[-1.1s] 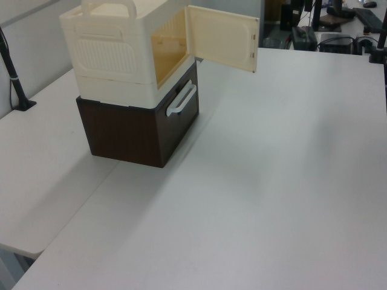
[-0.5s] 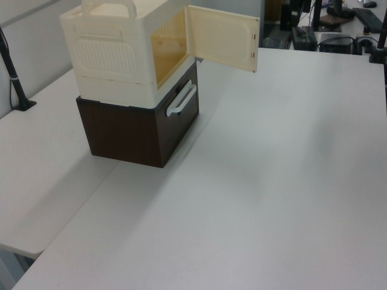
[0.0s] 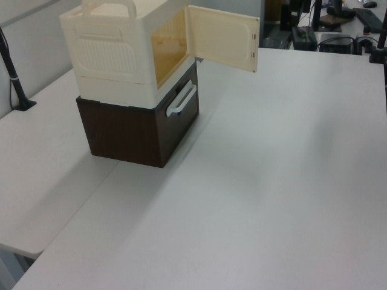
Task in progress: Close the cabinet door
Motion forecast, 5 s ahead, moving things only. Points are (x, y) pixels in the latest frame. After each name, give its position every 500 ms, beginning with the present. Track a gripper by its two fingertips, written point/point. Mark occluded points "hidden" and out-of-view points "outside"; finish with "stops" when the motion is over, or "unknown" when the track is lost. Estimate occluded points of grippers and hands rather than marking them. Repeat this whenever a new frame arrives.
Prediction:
cream cabinet door with orange handle: (223, 37) (223, 37) (223, 37) (223, 37) (223, 37) (223, 37) (219, 39) (207, 43) (193, 46) (179, 46) (173, 47)
gripper: (307, 11)/(296, 21) (307, 11)/(296, 21) (302, 19)/(291, 29) (293, 18)/(283, 27) (282, 23)/(276, 28) (266, 28)/(266, 29) (252, 45)/(252, 45) (229, 49)/(229, 49) (203, 58)/(203, 58) (180, 60)/(180, 60) (169, 55)/(169, 55)

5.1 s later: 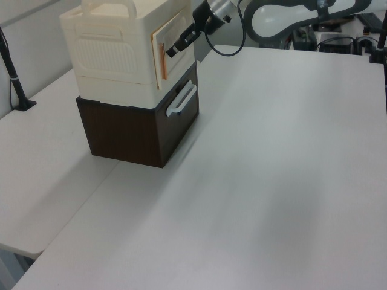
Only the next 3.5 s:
gripper: (169, 54)/(169, 54) (166, 49)/(166, 49) (164, 52)/(164, 52) (171, 59)/(171, 59) (212, 66)/(211, 68) (266, 40)/(260, 48) (292, 37)/(282, 48) (303, 25)/(294, 34)

